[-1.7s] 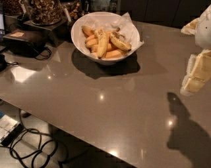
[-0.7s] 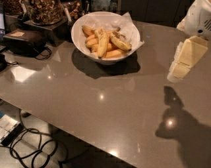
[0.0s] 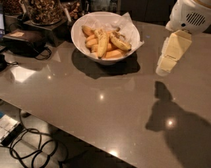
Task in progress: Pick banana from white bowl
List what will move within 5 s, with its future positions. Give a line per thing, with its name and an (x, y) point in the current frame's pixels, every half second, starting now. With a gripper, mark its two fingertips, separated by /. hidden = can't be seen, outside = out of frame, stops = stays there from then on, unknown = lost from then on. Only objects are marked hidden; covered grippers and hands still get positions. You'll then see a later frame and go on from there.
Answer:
robot gripper with cream fingers: (160, 73)/(167, 28) (142, 66)/(152, 23) (131, 63)/(143, 22) (123, 60)/(137, 21) (118, 56)/(134, 21) (115, 51)/(134, 21) (112, 45)/(134, 22) (112, 44)/(134, 26) (112, 44)/(133, 27) (112, 44)/(130, 30) (112, 44)/(127, 33)

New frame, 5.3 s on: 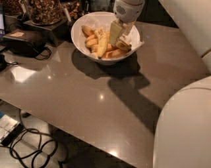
brown-spotted yellow banana: (119, 42) (120, 42) (121, 42) (122, 40) (121, 38) (120, 30) (118, 28) (117, 25) (117, 22) stops
robot gripper with cream fingers: (112, 45)/(126, 34) (113, 47)/(126, 37) (115, 46)/(125, 38) (117, 44)/(123, 38) (117, 42)/(123, 35) (114, 35)/(120, 29) (113, 32)/(118, 27) (112, 29)/(117, 24) (113, 25)/(118, 20) stops

